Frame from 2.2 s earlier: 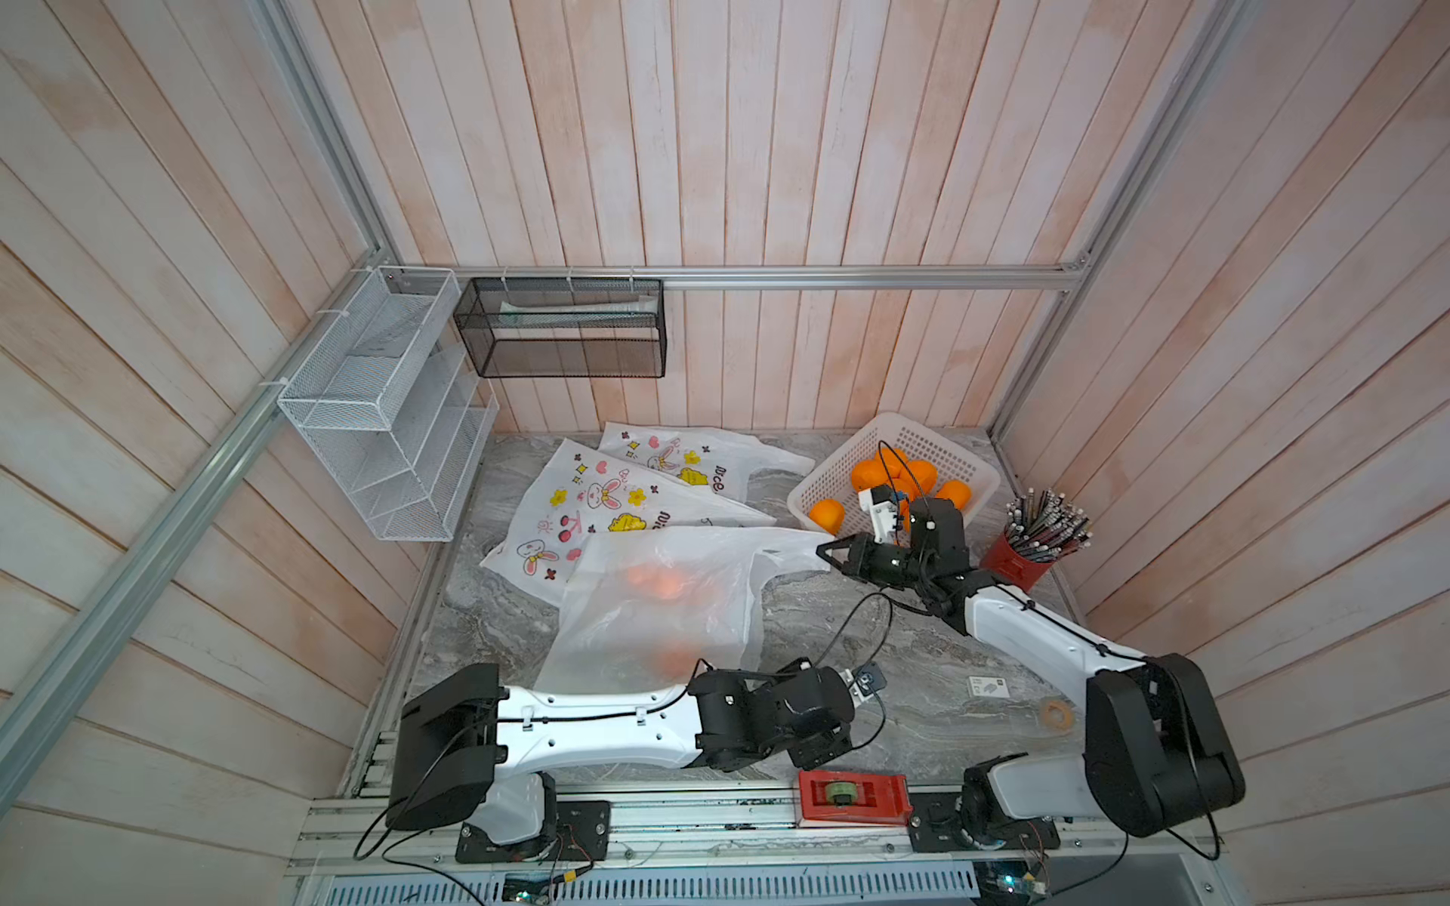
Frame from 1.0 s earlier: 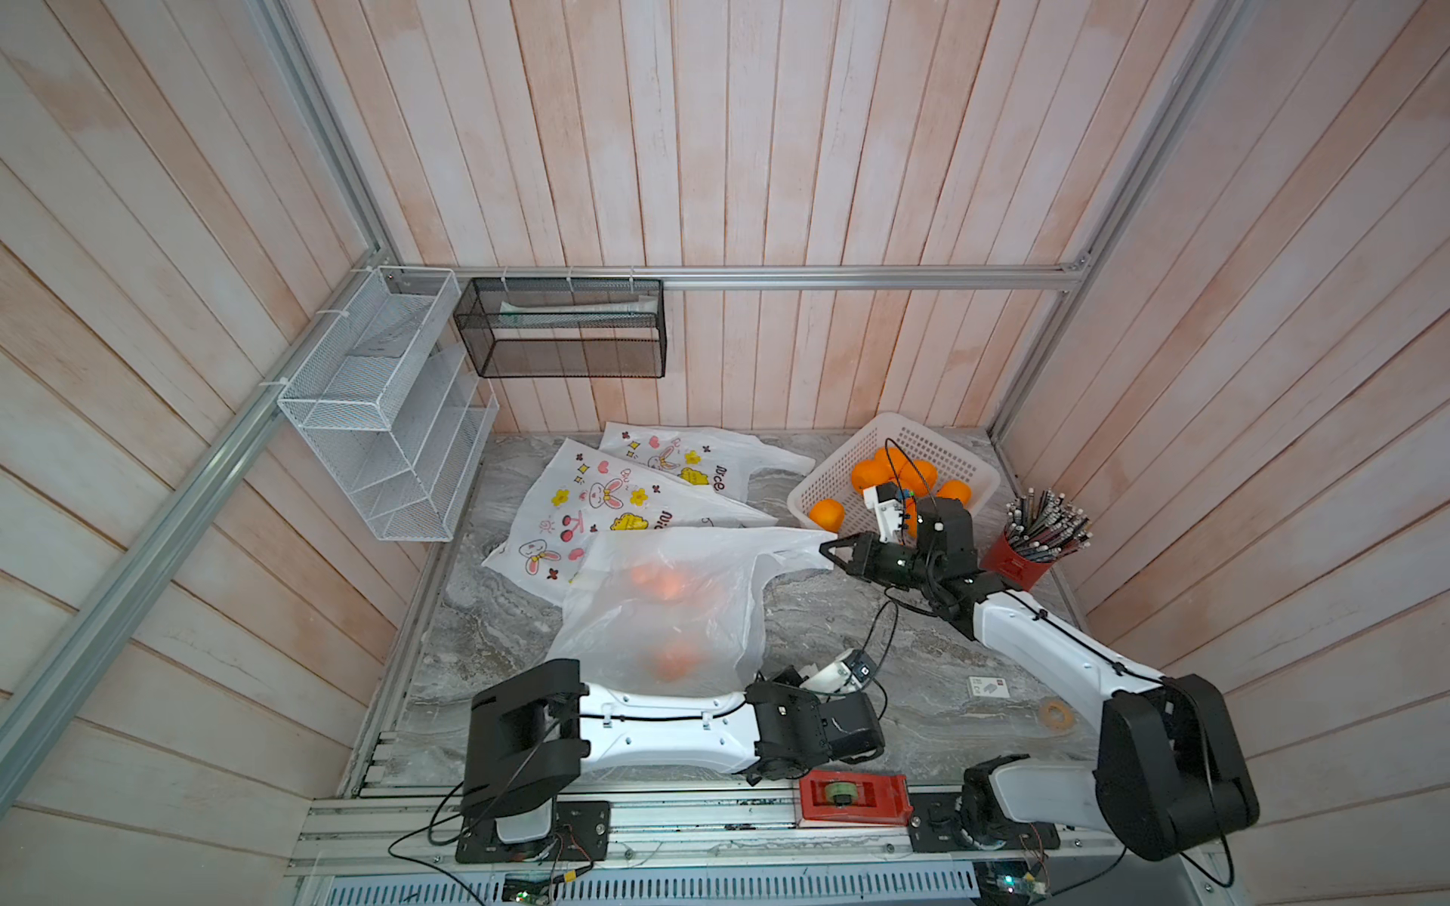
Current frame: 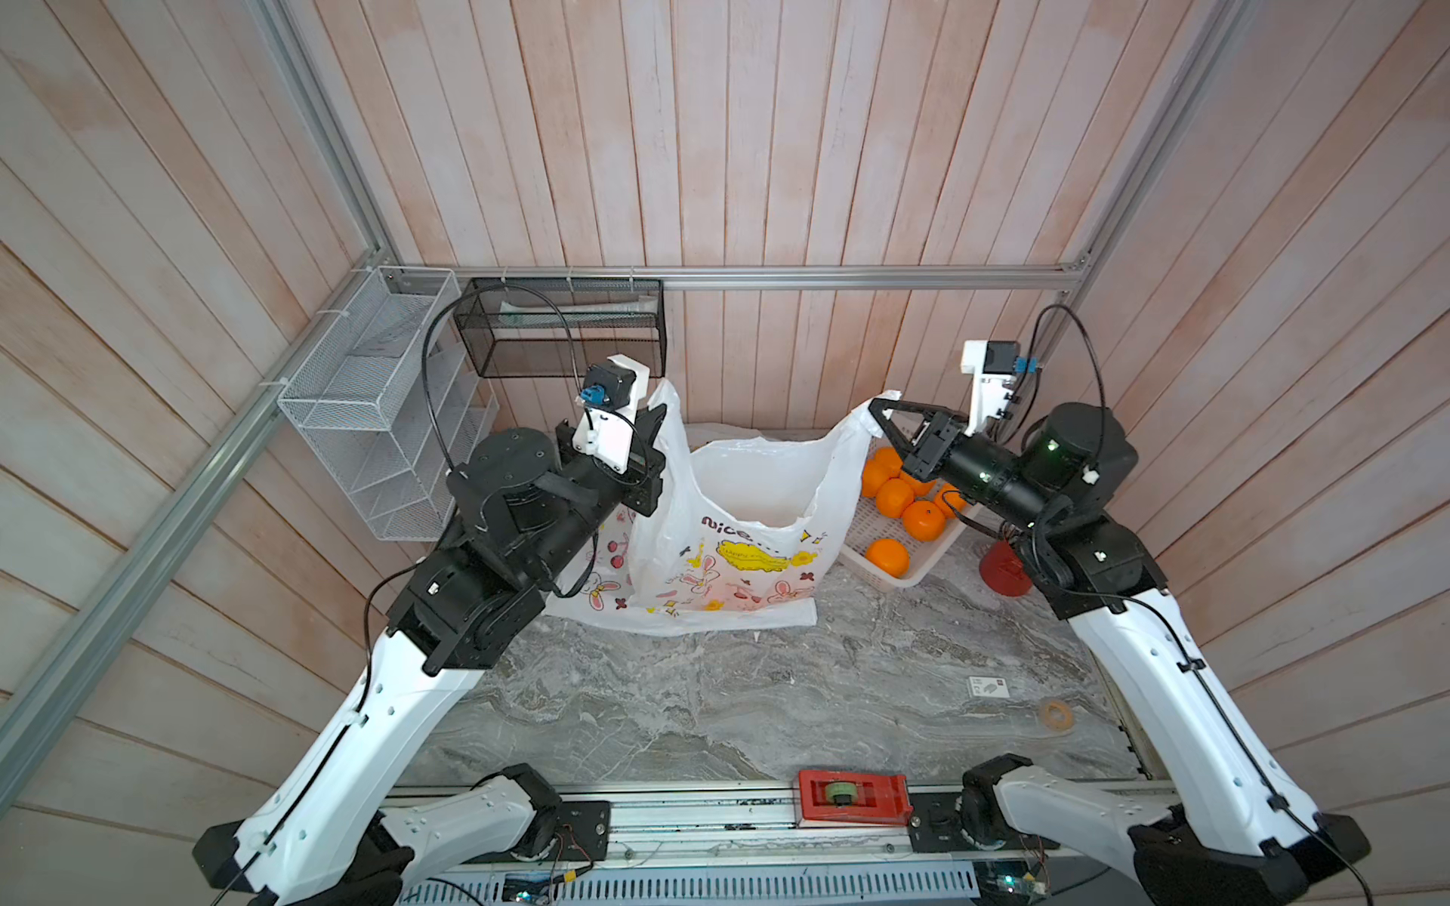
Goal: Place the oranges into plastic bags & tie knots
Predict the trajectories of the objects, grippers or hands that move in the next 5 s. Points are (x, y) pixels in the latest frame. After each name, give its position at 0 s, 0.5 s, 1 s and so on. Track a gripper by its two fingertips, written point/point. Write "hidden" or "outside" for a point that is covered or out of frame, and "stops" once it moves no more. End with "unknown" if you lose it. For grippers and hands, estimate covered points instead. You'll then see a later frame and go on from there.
white printed plastic bag with oranges: (734, 525) (789, 550) (803, 563) (799, 566) (795, 566) (795, 569) (793, 569) (791, 569) (791, 569) (791, 569) (777, 562)
robot's left gripper: (666, 410)/(666, 410) (706, 430)/(706, 430) (714, 450)/(714, 450) (729, 457)/(729, 457) (739, 471)/(739, 471) (744, 471)/(744, 471) (691, 466)/(710, 502) (715, 516)/(736, 551) (734, 518)/(752, 544) (748, 520)/(753, 527) (726, 512)/(726, 512)
robot's right gripper: (872, 403)/(873, 403) (906, 418)/(907, 418) (915, 412)/(938, 413) (805, 508)/(823, 479) (750, 526)/(766, 486) (725, 518)/(727, 511) (732, 504)/(732, 503) (734, 502)/(734, 501) (735, 501)/(736, 499) (734, 501)/(735, 500) (760, 490)/(772, 465)

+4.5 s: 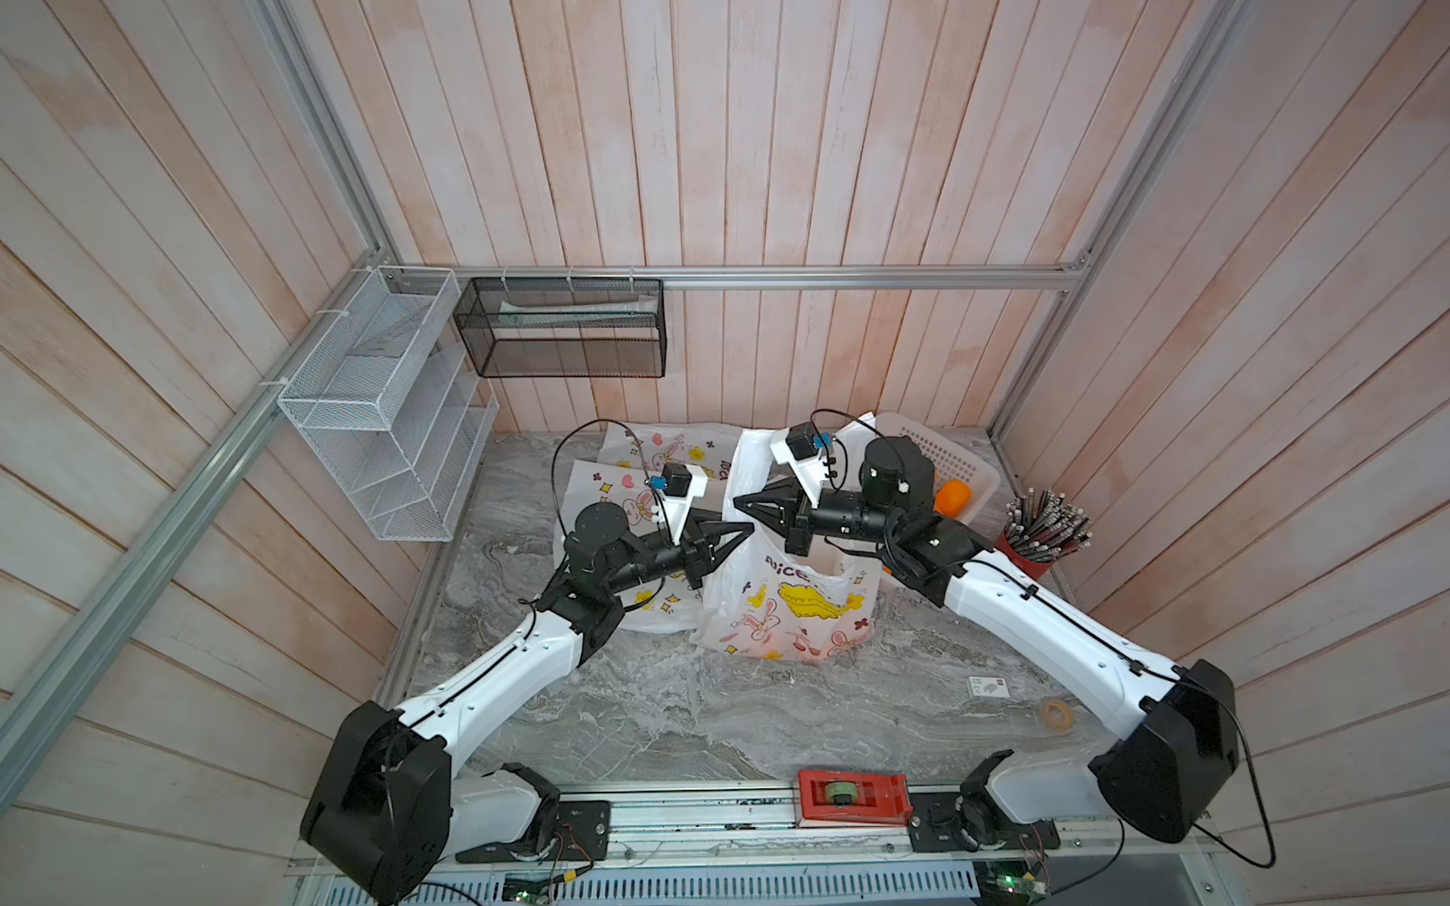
white printed plastic bag with oranges: (791, 569) (777, 562) (764, 555) (762, 556) (760, 558) (759, 559) (757, 561) (760, 562) (765, 565) (767, 570) (766, 582)
robot's left gripper: (748, 520)/(753, 527) (726, 512)/(726, 512) (710, 512)/(710, 512) (712, 517)/(712, 517) (714, 518)/(714, 518) (714, 515)/(714, 515) (701, 509)/(701, 509) (686, 514)/(686, 514) (683, 510)/(683, 510) (709, 516)/(709, 516) (738, 533)/(741, 540)
robot's right gripper: (734, 501)/(735, 500) (760, 490)/(772, 465) (876, 485)/(911, 445) (856, 519)/(883, 471) (813, 512)/(830, 459) (779, 500)/(790, 450) (779, 477)/(779, 476) (832, 498)/(833, 497) (870, 505)/(871, 504) (836, 520)/(837, 519) (794, 530)/(794, 529)

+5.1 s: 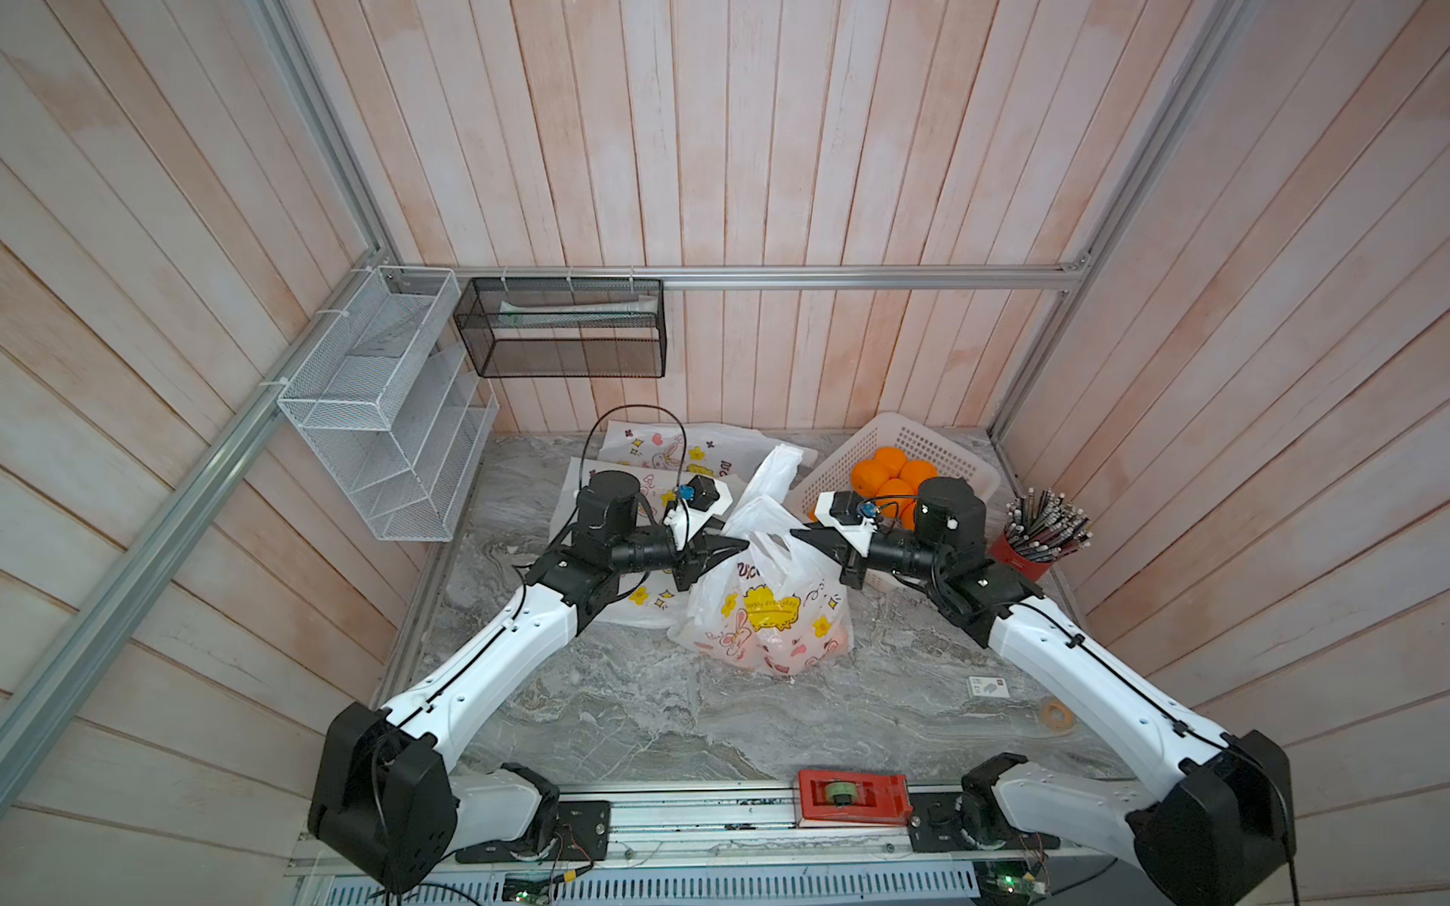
robot's left gripper: (743, 534)/(747, 544) (760, 530)/(765, 550) (767, 534)/(768, 536) (771, 530)/(771, 530) (769, 522)/(769, 522) (769, 522)/(769, 522) (768, 522)/(768, 522) (764, 513)/(764, 513) (759, 508)/(759, 508) (751, 499)/(751, 499) (752, 498)/(752, 498)
robot's right gripper: (792, 531)/(793, 529) (787, 530)/(787, 529) (792, 528)/(793, 526) (807, 516)/(808, 515) (824, 528)/(848, 479) (799, 473)/(820, 413) (775, 469)/(781, 420) (789, 474)/(789, 472) (795, 533)/(796, 532) (841, 455)/(858, 423) (786, 463)/(806, 419)

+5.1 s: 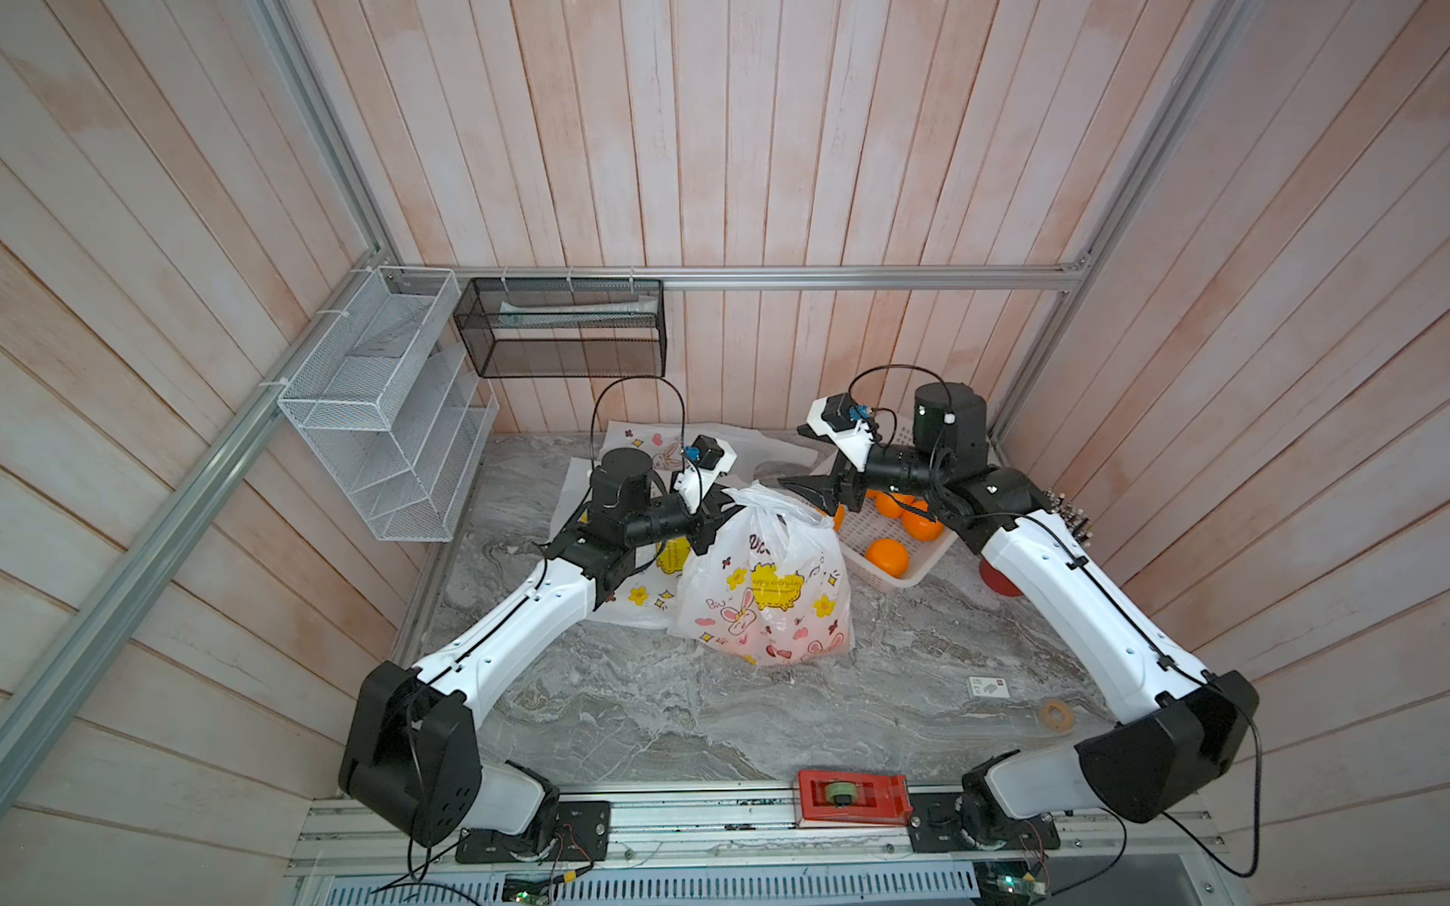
robot's right gripper: (780, 479)/(799, 432) (772, 521)/(787, 476) (763, 525)/(778, 491) (784, 499)/(784, 497) (785, 487)/(786, 486) (784, 512)/(819, 464) (771, 520)/(797, 485) (788, 488)/(797, 478) (758, 483)/(774, 465) (744, 492)/(766, 468) (763, 464)/(776, 453)

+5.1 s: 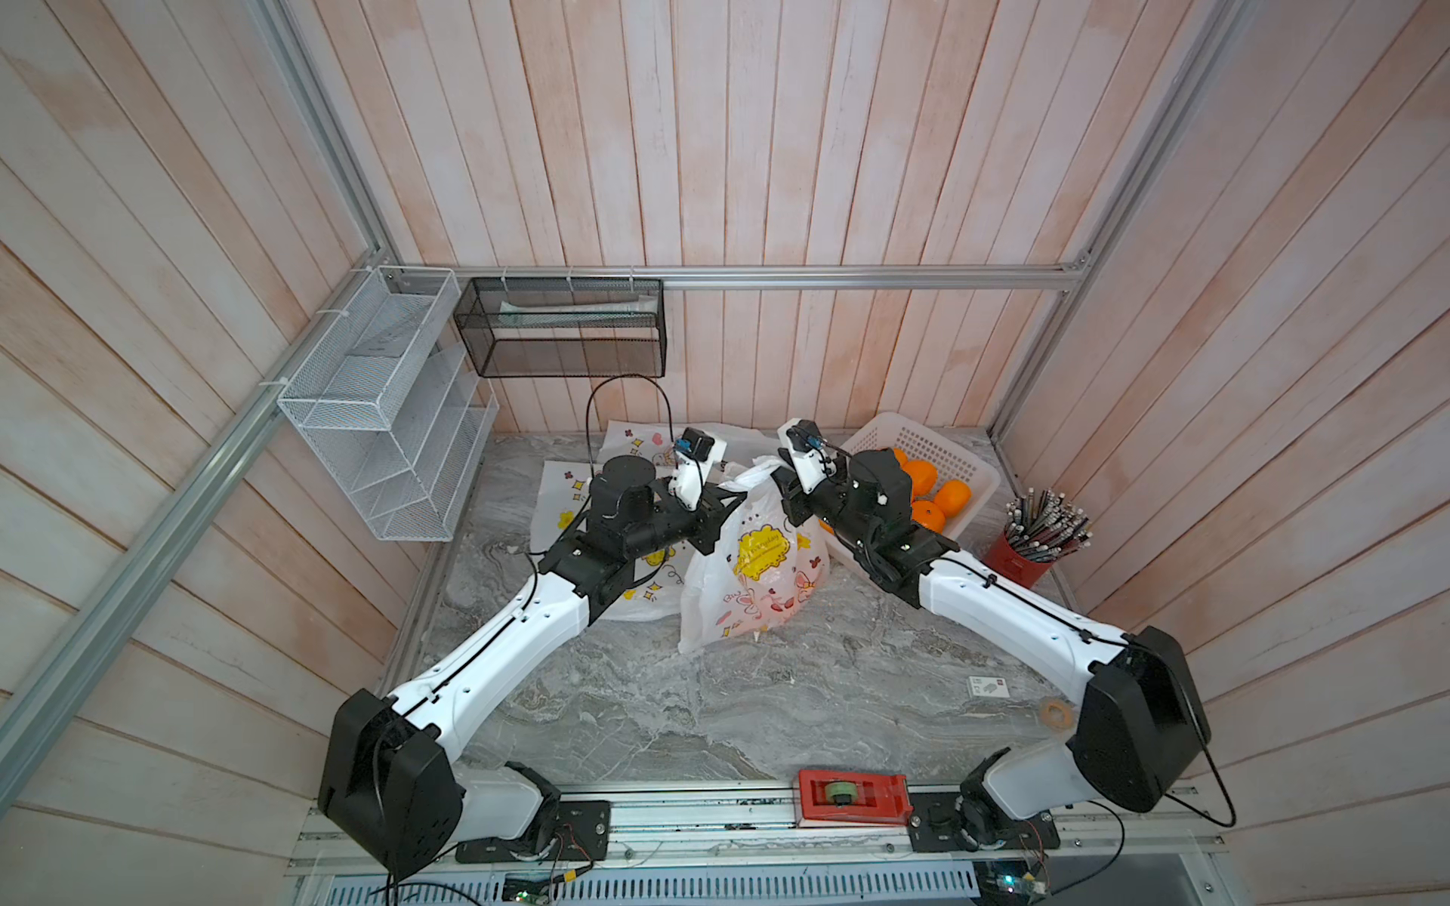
white printed plastic bag with oranges: (752, 562) (744, 554) (741, 550) (741, 550) (741, 556) (741, 572) (742, 580) (745, 581) (748, 586) (752, 594) (752, 601)
robot's left gripper: (746, 495)/(746, 495) (739, 489)/(739, 489) (737, 488)/(737, 488) (738, 488)/(738, 488) (746, 493)/(746, 493) (785, 525)/(785, 525) (762, 542)/(781, 562) (710, 522)/(728, 536) (779, 556)/(789, 564) (729, 535)/(744, 546) (749, 529)/(758, 532)
robot's right gripper: (766, 462)/(780, 451) (758, 509)/(795, 472) (772, 483)/(806, 448) (748, 468)/(773, 443) (735, 458)/(745, 448) (759, 493)/(760, 492) (774, 505)/(774, 504) (776, 504)/(777, 503) (774, 506)/(775, 505) stops

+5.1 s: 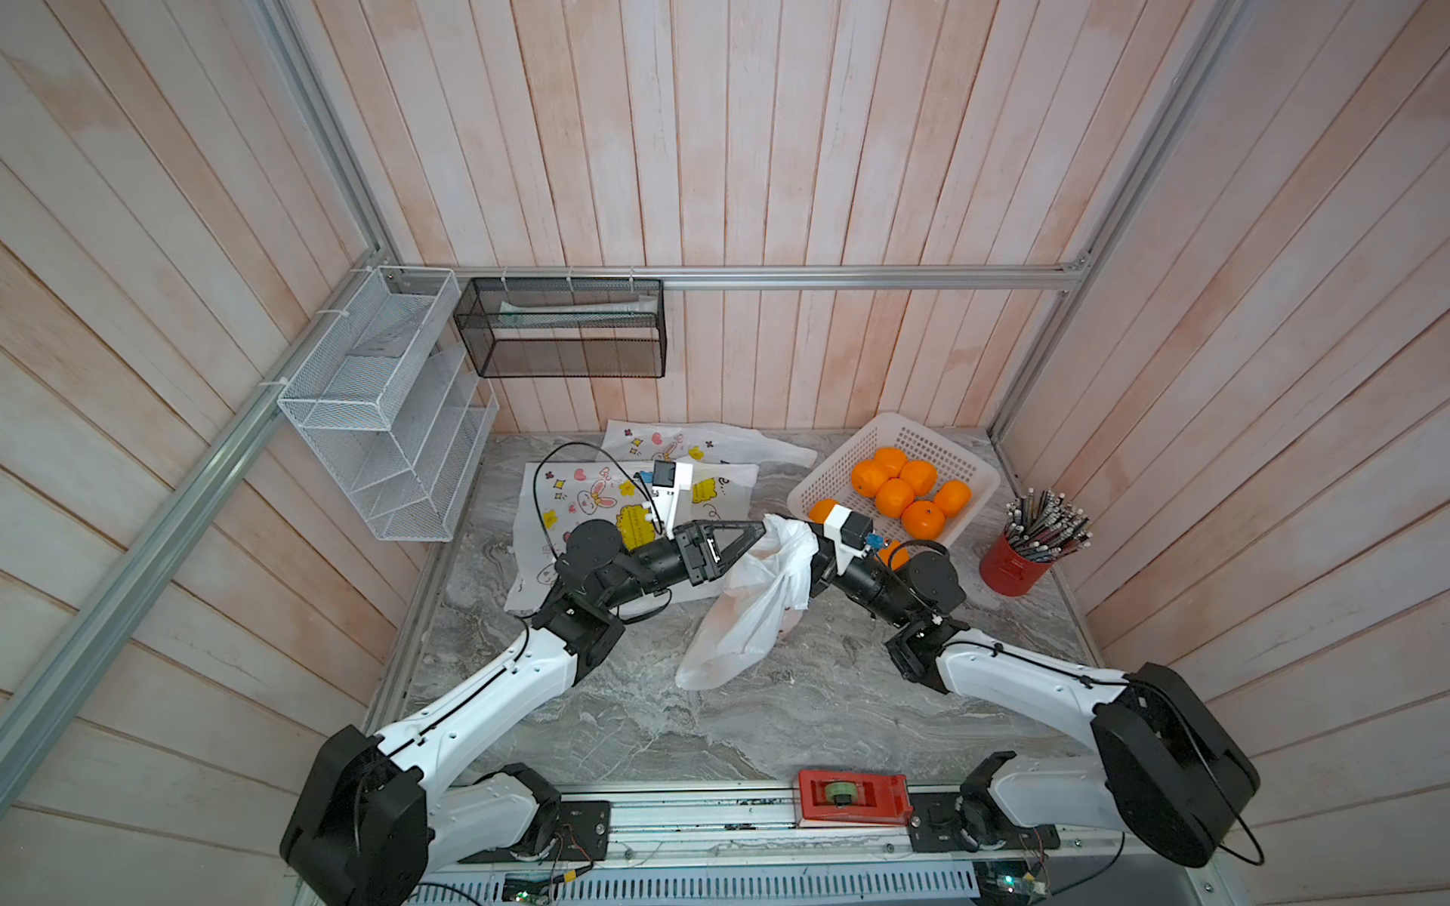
robot's left gripper: (753, 526)/(762, 527) (767, 527)/(775, 523) (770, 521)/(774, 518) (768, 517)/(768, 517) (765, 512)/(765, 512) (760, 508)/(760, 508) (760, 507)/(760, 507) (749, 506)/(749, 506) (697, 496)/(697, 496) (717, 527)/(736, 524) (758, 536)/(776, 527)
robot's right gripper: (774, 518)/(774, 517) (771, 520)/(772, 519) (770, 520)/(771, 519) (772, 516)/(773, 515) (782, 541)/(812, 507) (819, 576)/(849, 539) (792, 585)/(803, 568) (809, 569)/(810, 568) (859, 568)/(860, 567) stops

